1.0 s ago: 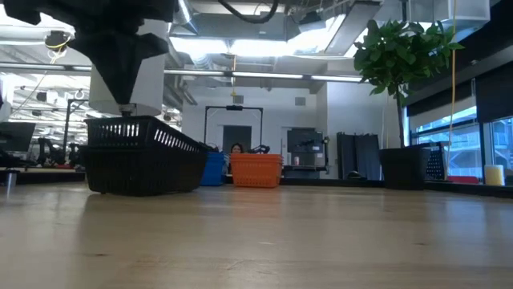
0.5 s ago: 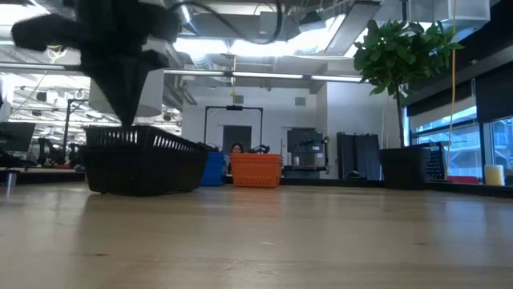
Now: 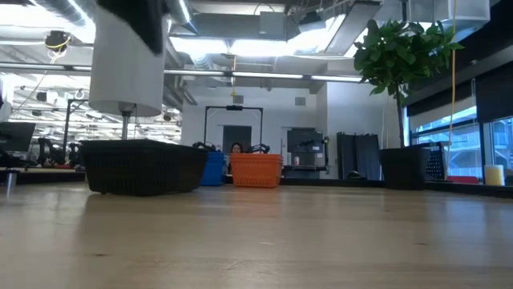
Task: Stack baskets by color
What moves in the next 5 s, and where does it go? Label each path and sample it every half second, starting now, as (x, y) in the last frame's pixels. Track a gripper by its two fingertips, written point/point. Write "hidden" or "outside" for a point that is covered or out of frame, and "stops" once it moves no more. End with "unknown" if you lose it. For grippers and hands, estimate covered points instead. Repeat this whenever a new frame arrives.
robot's left gripper: (160, 58)/(160, 58) outside outside outside outside outside outside outside outside (100, 20)/(100, 20) (101, 36)/(101, 36)
robot's right gripper: outside outside outside outside outside outside outside outside outside (446, 32)/(446, 32) (443, 43)/(443, 43)

